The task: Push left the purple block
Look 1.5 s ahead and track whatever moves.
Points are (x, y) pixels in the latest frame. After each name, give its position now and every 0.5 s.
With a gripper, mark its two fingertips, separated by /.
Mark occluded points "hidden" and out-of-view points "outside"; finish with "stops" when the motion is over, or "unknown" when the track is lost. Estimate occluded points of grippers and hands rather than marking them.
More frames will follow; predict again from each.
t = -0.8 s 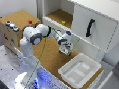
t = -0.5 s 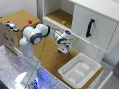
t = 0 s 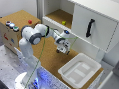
purple block: (58, 51) (56, 50) (55, 50) (53, 49)
gripper: (61, 50)/(61, 50) (60, 49)/(60, 49) (58, 49)/(58, 49) (56, 48)/(56, 48)

